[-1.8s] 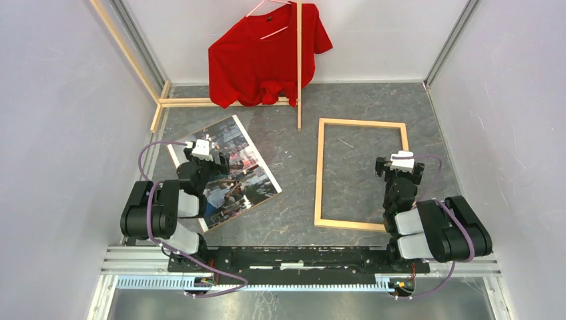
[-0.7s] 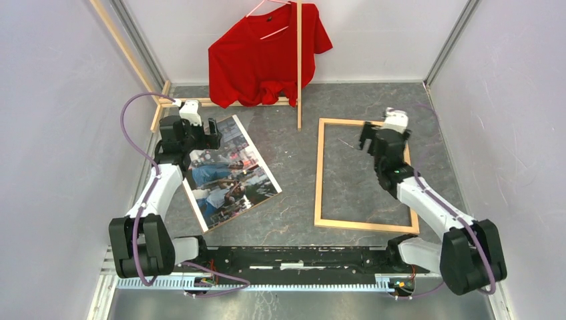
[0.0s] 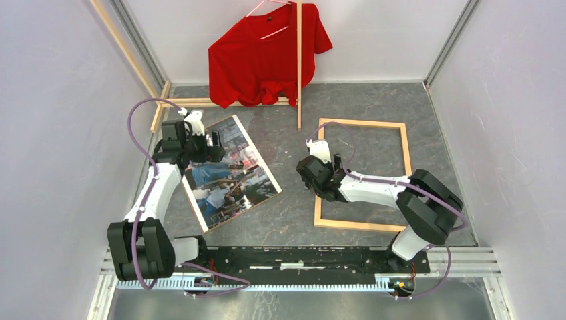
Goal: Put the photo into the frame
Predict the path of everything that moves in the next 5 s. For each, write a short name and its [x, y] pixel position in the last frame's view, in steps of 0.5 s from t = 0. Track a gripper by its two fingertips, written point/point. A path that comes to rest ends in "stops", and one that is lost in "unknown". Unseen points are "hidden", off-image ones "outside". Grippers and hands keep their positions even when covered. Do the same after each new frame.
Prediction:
wooden picture frame: [364, 174] [364, 174] [362, 174] [355, 170] [338, 160] [323, 156] [310, 152] [316, 151] [323, 150] [332, 149] [345, 148]
robot's left gripper: [202, 151]/[224, 151] [203, 153]/[225, 154] [204, 149]/[226, 152] [218, 155]/[238, 161] [234, 154]/[254, 165] [248, 129]/[269, 140] [258, 124]/[279, 136] [280, 111]/[301, 123] [290, 109]/[311, 121] [291, 108]/[312, 121] [285, 115]/[306, 127]
robot's right gripper: [312, 177]/[335, 173] [312, 180]/[328, 178] [306, 180]/[320, 179] [310, 181]/[315, 180] [301, 155]/[306, 156] [298, 147]/[301, 149] [296, 139]/[298, 143] [308, 127]/[318, 135] [314, 122]/[327, 123] [326, 125]/[338, 123] [355, 123]/[362, 122]

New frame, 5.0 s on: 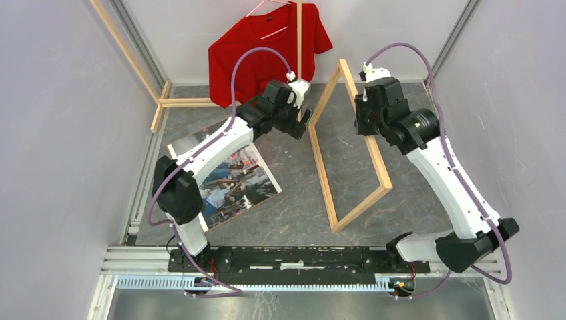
wooden picture frame: [346, 148] [346, 155] [346, 162] [347, 170] [346, 173] [350, 175] stops
robot's left gripper: [283, 117]/[304, 130] [267, 145]/[285, 159] [274, 155]/[290, 171] [280, 156]/[295, 172] [279, 156]/[294, 172] [287, 160]/[301, 178] [276, 129]/[294, 145] [181, 131]/[206, 137] [164, 162]/[188, 168] [168, 162]/[190, 168] [167, 158]/[188, 165]
robot's right gripper: [359, 123]/[365, 122] [384, 143]/[391, 142] [389, 158]/[395, 158] [393, 173]/[398, 173] [389, 177]/[394, 176] [380, 175]/[398, 174] [365, 138]/[390, 141] [289, 148]/[308, 142] [270, 155]/[289, 150] [265, 150]/[283, 147] [258, 154]/[275, 154]

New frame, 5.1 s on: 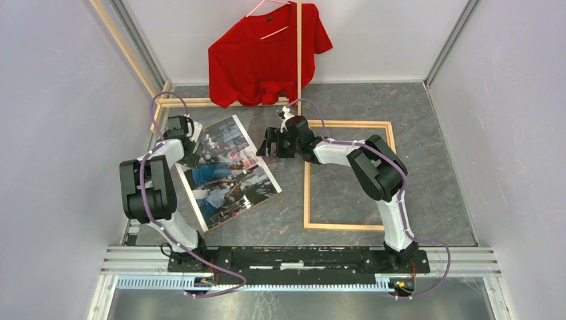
clear plastic sheet: [223, 171] [223, 171] [223, 171] [223, 171] [226, 172] [246, 177] [331, 120] [283, 147] [238, 169] [243, 179] [284, 167]
robot's left gripper: [167, 158]/[188, 165] [167, 157]/[188, 164] [167, 156]/[188, 164] [168, 155]/[188, 163] [167, 159]/[189, 166] [166, 159]/[189, 166] [170, 160]/[192, 168] [173, 161]/[195, 169] [173, 161]/[195, 169] [182, 161]/[203, 171] [224, 171]/[240, 187]
robot's right gripper: [258, 154]/[274, 155] [257, 158]/[272, 160] [252, 151]/[265, 155] [252, 159]/[261, 162] [259, 158]/[259, 158] [277, 172]/[277, 172] [358, 114]/[358, 114] [333, 146]/[333, 146] [296, 174]/[296, 174] [287, 198]/[306, 185] [323, 136]/[344, 132]

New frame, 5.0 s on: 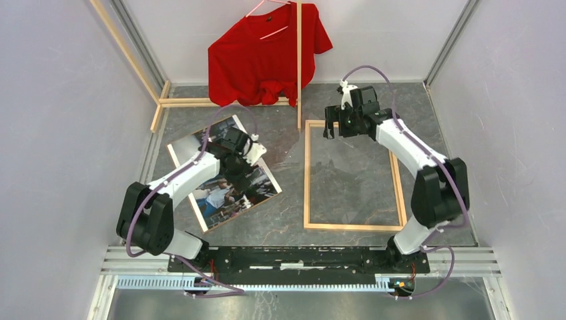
clear plastic sheet: [287, 165] [312, 170] [313, 170] [315, 173] [319, 178] [325, 182] [329, 184] [327, 184] [326, 184] [337, 169] [346, 169]
robot's left gripper: [227, 171]/[243, 188] [255, 175]/[268, 195] [259, 180]/[271, 199] [263, 174]/[276, 193] [261, 169]/[274, 188] [261, 165]/[274, 184] [261, 163]/[274, 183] [262, 162]/[274, 181] [262, 162]/[274, 181] [268, 154]/[281, 173] [281, 157]/[295, 175]
robot's right gripper: [324, 135]/[345, 132] [335, 138]/[350, 139] [333, 133]/[345, 133] [334, 147]/[344, 149] [339, 157]/[348, 160] [348, 176]/[356, 180] [357, 172]/[363, 176] [349, 179]/[353, 182] [349, 179]/[349, 179] [368, 151]/[368, 151] [379, 153]/[379, 153]

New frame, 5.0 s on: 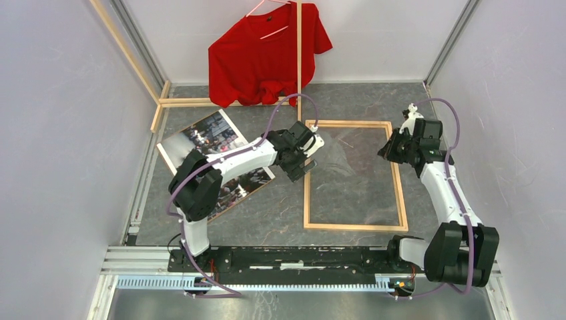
wooden picture frame: [352, 175] [352, 175] [351, 176] [340, 181] [337, 183] [340, 186] [342, 189] [341, 190] [337, 191] [332, 192] [329, 193]
clear plastic sheet: [346, 169] [350, 171] [345, 173] [339, 177] [330, 180] [334, 183] [337, 185] [337, 188] [334, 189] [332, 191] [330, 192]
robot's left gripper: [281, 157]/[295, 175] [292, 166]/[306, 182] [295, 167]/[309, 182] [289, 176]/[299, 188] [286, 196]/[293, 207] [288, 210]/[294, 223] [287, 228]/[291, 242] [290, 240]/[293, 255] [289, 191]/[296, 204] [279, 130]/[291, 139] [288, 129]/[291, 132]
robot's right gripper: [379, 153]/[379, 153] [384, 155]/[384, 155] [377, 157]/[377, 157] [368, 164]/[368, 164] [360, 166]/[360, 166] [362, 170]/[362, 170] [363, 174]/[363, 174] [365, 178]/[365, 178] [363, 177]/[363, 177] [362, 180]/[362, 180] [362, 183]/[362, 183]

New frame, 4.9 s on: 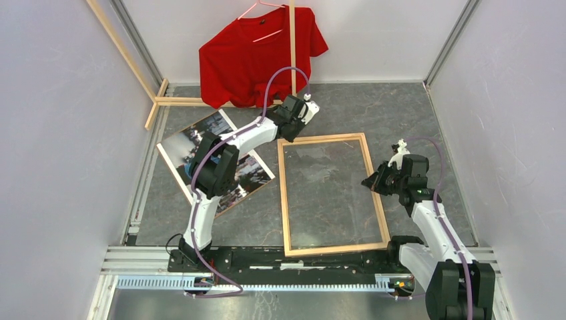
clear plastic sheet: [330, 192] [330, 192] [330, 192] [329, 192] [329, 191] [330, 190] [329, 184] [326, 176] [325, 175] [323, 173] [319, 173]
robot's left gripper: [288, 131]/[292, 135] [286, 131]/[288, 134] [290, 126]/[293, 129] [286, 122]/[294, 132] [253, 153]/[263, 165] [264, 151]/[273, 162] [269, 140]/[279, 151] [255, 140]/[266, 150] [251, 150]/[263, 159] [233, 143]/[247, 149] [232, 142]/[246, 147]
robot's right gripper: [362, 182]/[362, 182] [361, 183]/[361, 183] [361, 182]/[361, 182] [361, 182]/[361, 182] [360, 178]/[360, 178] [362, 178]/[362, 178] [361, 176]/[361, 176] [358, 160]/[358, 160] [354, 153]/[354, 153] [352, 142]/[352, 142] [345, 141]/[345, 141]

